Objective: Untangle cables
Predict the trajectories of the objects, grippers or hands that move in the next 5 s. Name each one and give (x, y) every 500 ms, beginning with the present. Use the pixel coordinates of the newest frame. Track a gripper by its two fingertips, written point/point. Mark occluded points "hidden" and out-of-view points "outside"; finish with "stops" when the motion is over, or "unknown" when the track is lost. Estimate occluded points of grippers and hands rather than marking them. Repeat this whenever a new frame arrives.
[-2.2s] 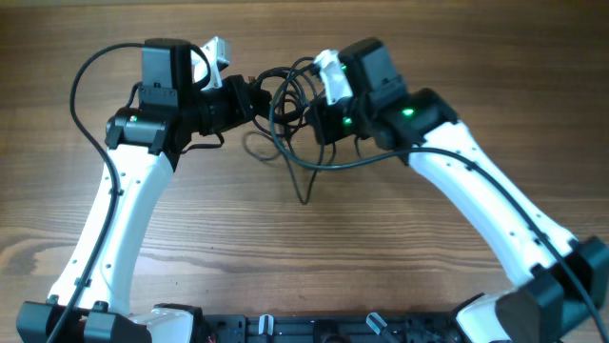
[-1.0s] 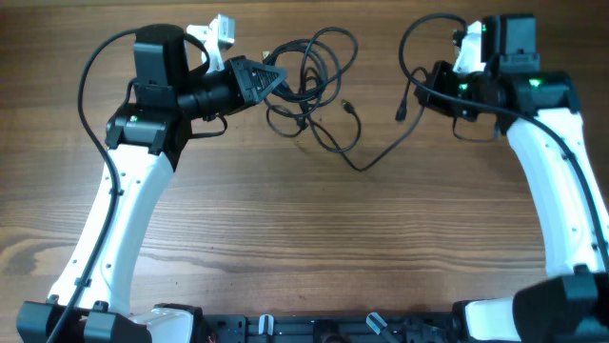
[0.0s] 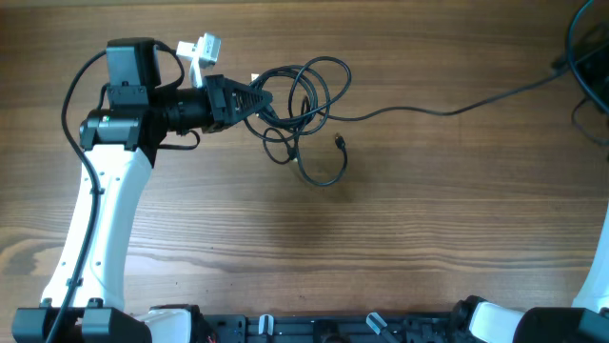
thick black cable: (395, 103) (346, 143) (333, 143) (338, 145) (344, 147) (343, 149) (344, 154) (346, 154) (347, 152) (350, 151) (352, 149)
long thin black cable: (304, 120) (292, 114) (276, 105) (285, 107) (297, 110) (298, 112) (303, 119) (306, 118) (295, 116) (306, 112) (321, 98)
short thin black cable: (287, 122) (273, 118) (261, 126) (269, 126) (279, 119) (278, 128) (284, 140) (289, 139) (282, 114) (291, 112) (299, 107)
robot's left gripper: (267, 99)/(268, 98) (258, 95)/(259, 94) (245, 92)/(246, 91) (256, 93)/(258, 92) (270, 92)/(271, 92) (264, 94)/(265, 92) (264, 113)/(264, 111) (266, 107)/(267, 106) (274, 92)/(275, 92) (279, 87)/(281, 86) (284, 91)/(285, 90)
robot's right gripper: (579, 46)/(580, 47) (461, 57)/(487, 73) (317, 99)/(335, 105) (288, 96)/(303, 97) (292, 100)/(308, 99) (306, 107)/(323, 111) (321, 92)/(336, 98) (304, 95)/(319, 100) (299, 83)/(316, 84) (290, 92)/(305, 94) (294, 88)/(296, 89)

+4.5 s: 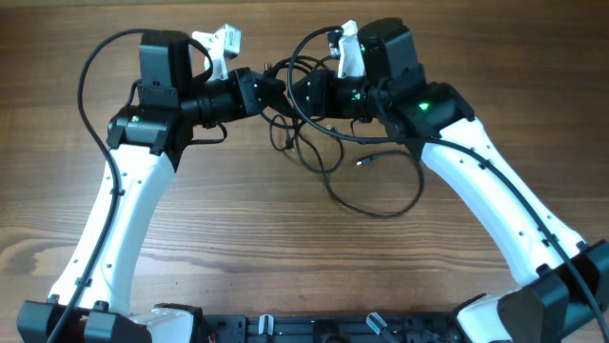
long thin black cable: (306, 112) (321, 98) (335, 83) (330, 91) (294, 108) (297, 107) (295, 109) (308, 104) (336, 95) (334, 94) (311, 105)
short thin black cable: (291, 112) (299, 107) (307, 102) (288, 116) (266, 132) (277, 130) (277, 135) (291, 126) (316, 105) (296, 112) (279, 112)
robot's left gripper: (279, 87)/(281, 86) (284, 91)/(285, 90) (274, 102)/(276, 101) (256, 116)/(257, 116) (258, 107)/(259, 107) (272, 108)/(273, 107) (272, 108)/(273, 107) (273, 107)/(274, 107) (292, 105)/(293, 104) (266, 115)/(268, 115) (261, 109)/(263, 108)
robot's right gripper: (290, 92)/(305, 94) (294, 88)/(296, 89) (402, 24)/(402, 24) (584, 5)/(584, 5) (395, 53)/(406, 63) (294, 106)/(313, 110) (289, 99)/(303, 102) (298, 101)/(300, 101) (349, 71)/(350, 71) (431, 35)/(430, 35) (420, 74)/(426, 80)

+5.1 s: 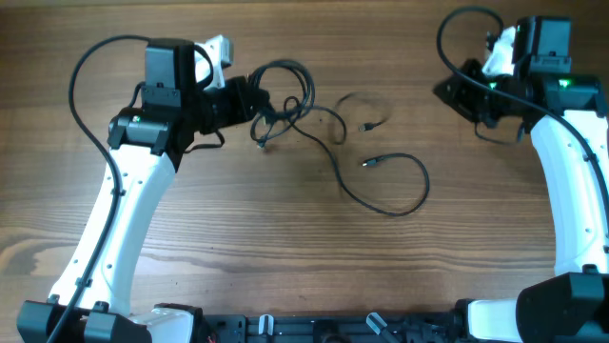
thick black cable: (344, 148) (348, 146) (352, 145) (355, 144) (369, 131) (378, 125) (377, 127) (372, 128) stops
long thin black cable: (306, 107) (320, 107) (333, 107) (339, 103) (365, 102) (381, 106) (368, 114) (343, 147) (339, 159) (341, 162) (337, 156)
short thin black cable: (278, 111) (297, 109) (316, 107) (320, 104) (349, 89) (363, 83) (330, 85) (302, 103) (308, 118) (318, 125) (313, 115)
robot's left gripper: (262, 97)/(264, 96) (289, 75)/(290, 75) (293, 85)/(294, 84) (293, 84)/(293, 82) (261, 109)/(276, 93) (310, 87)/(328, 81) (311, 81)/(312, 81) (240, 110)/(240, 110) (221, 128)/(253, 122) (318, 80)/(343, 85) (349, 97)/(349, 97)
robot's right gripper: (435, 90)/(443, 96) (401, 75)/(415, 77) (342, 91)/(354, 85) (349, 84)/(349, 84) (399, 47)/(399, 47) (395, 63)/(395, 63) (402, 75)/(402, 75) (428, 55)/(429, 55) (426, 65)/(426, 65) (424, 73)/(425, 73) (424, 79)/(424, 79)

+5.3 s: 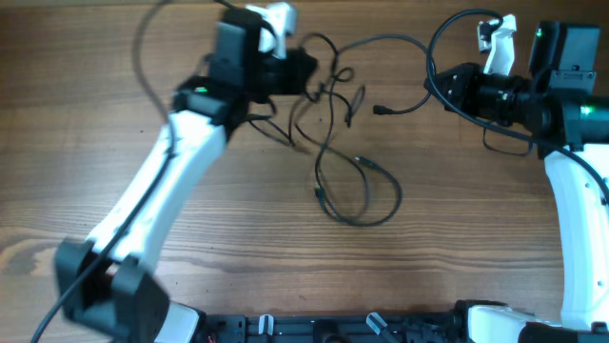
thick black cable: (365, 124) (328, 119) (319, 109) (337, 97) (303, 106) (298, 113) (322, 122) (340, 159) (344, 168) (341, 166) (325, 157)
long thin black cable: (329, 148) (277, 157) (242, 161) (245, 158) (247, 164) (246, 166) (249, 163) (259, 160) stops
short thin black cable: (301, 103) (236, 109) (196, 113) (205, 116) (202, 121) (187, 129) (190, 130) (198, 131) (198, 131) (198, 131) (200, 136)
robot's left gripper: (313, 61)/(313, 61) (179, 83)/(179, 83) (172, 108)/(172, 108) (180, 110)/(180, 110) (203, 106)/(203, 106) stops
robot's right gripper: (427, 83)/(428, 83) (430, 85)/(430, 85) (500, 24)/(500, 24) (543, 1)/(543, 1) (425, 24)/(425, 24) (407, 58)/(407, 58) (511, 71)/(511, 71) (491, 74)/(522, 93) (316, 94)/(339, 98) (254, 121)/(277, 137) (254, 122)/(267, 135)

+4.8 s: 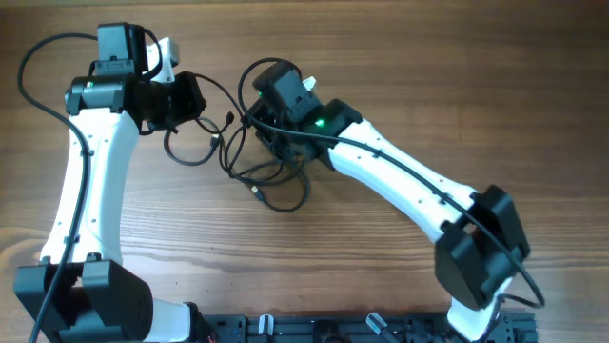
thick black cable: (335, 164) (304, 143) (325, 139) (346, 135) (354, 149) (354, 154) (354, 154) (384, 125) (421, 88) (523, 70) (575, 82)
long thin black cable: (259, 160) (263, 158) (272, 174) (282, 189) (285, 195) (285, 195) (285, 195) (291, 191) (297, 186) stops
short thin black cable: (198, 131) (206, 145) (242, 148) (279, 151) (295, 151) (295, 151) (297, 149) (301, 146) (305, 143) stops
robot's left gripper: (204, 103)/(204, 103) (204, 103)/(204, 103) (204, 105)/(205, 104) (248, 120)/(268, 119) (278, 138)/(291, 138) (286, 154)/(301, 158) (297, 163)/(311, 172) (296, 161)/(306, 167) (295, 160)/(306, 166) stops
robot's right gripper: (247, 117)/(266, 138) (260, 102)/(261, 102) (310, 59)/(310, 59) (354, 57)/(354, 57) (360, 101)/(360, 101) (361, 101)/(361, 101) (361, 103)/(361, 104) (361, 102)/(361, 102) (422, 12)/(422, 12) outside outside

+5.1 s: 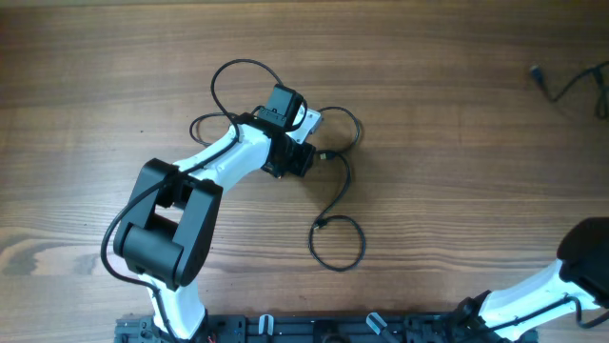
thick black cable: (582, 86) (596, 131) (574, 116) stops
long thin black cable: (301, 185) (301, 185) (301, 185) (301, 185) (301, 185) (301, 185) (301, 185) (301, 185) (308, 191) (350, 133) (391, 114)
short thin black cable: (306, 143) (306, 143) (306, 143) (306, 143) (306, 143) (306, 143) (306, 143) (306, 143) (301, 158) (371, 62) (428, 72)
robot's left gripper: (295, 157)/(311, 165) (296, 154)/(313, 162) (289, 158)/(311, 167) (263, 115)/(287, 114) (150, 105)/(170, 89) (109, 120)/(132, 95) (104, 124)/(127, 98) (106, 127)/(128, 102) (112, 127)/(132, 104) (135, 122)/(157, 102) (168, 119)/(187, 104)
robot's right gripper: outside outside outside (502, 13)/(537, 34) (349, 66)/(381, 58) (300, 125)/(313, 117) (256, 169)/(268, 158) (249, 169)/(264, 155) (272, 137)/(272, 136) outside outside

